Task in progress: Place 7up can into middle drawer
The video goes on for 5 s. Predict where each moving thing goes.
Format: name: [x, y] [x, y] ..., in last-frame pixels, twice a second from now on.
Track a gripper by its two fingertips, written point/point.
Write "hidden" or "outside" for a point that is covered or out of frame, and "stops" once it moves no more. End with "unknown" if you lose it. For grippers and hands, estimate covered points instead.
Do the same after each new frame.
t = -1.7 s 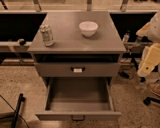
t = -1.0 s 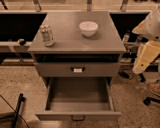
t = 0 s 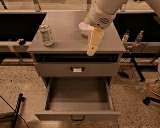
silver-green 7up can: [47, 35] [47, 35] [47, 35] [47, 35] [47, 35] [47, 35] [47, 35] [47, 35] [48, 33] [50, 30] [57, 35]
robot gripper with yellow fingers: [90, 54]/[84, 23] [88, 52]/[82, 20] [86, 49]/[80, 18] [75, 40]/[76, 12] [64, 34]/[71, 10] [54, 34]/[61, 14] [46, 35]/[52, 18] [42, 35]/[47, 21] [42, 34]/[45, 22] [43, 31]/[44, 19] [50, 35]/[52, 23]

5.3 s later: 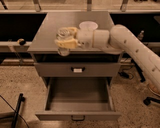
silver-green 7up can: [64, 42] [67, 51] [70, 59] [71, 66] [71, 68] [73, 77] [74, 84] [80, 88] [86, 92] [86, 92] [84, 93]
robot gripper with yellow fingers: [56, 42]/[59, 30] [60, 52]/[62, 40] [64, 61]/[65, 50] [67, 68]/[66, 58] [66, 70]/[66, 60] [68, 78]/[67, 68] [69, 86]/[69, 75] [75, 91]/[75, 80] [80, 96]/[80, 85] [80, 96]/[80, 85] [79, 96]/[80, 85]

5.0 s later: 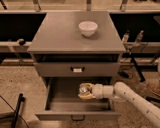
silver-green 7up can: [84, 93] [79, 92] [74, 90] [70, 90] [67, 89] [66, 91] [66, 96] [66, 96] [66, 96] [66, 96] [68, 97]
robot gripper with yellow fingers: [79, 96]/[80, 85] [74, 94]/[75, 85] [68, 93]/[70, 83] [65, 93]/[67, 83] [62, 92]/[63, 83] [62, 94]/[63, 85] [62, 98]/[62, 89] [62, 98]/[62, 89] [62, 99]/[62, 89] [62, 101]/[63, 87] [65, 105]/[66, 83]

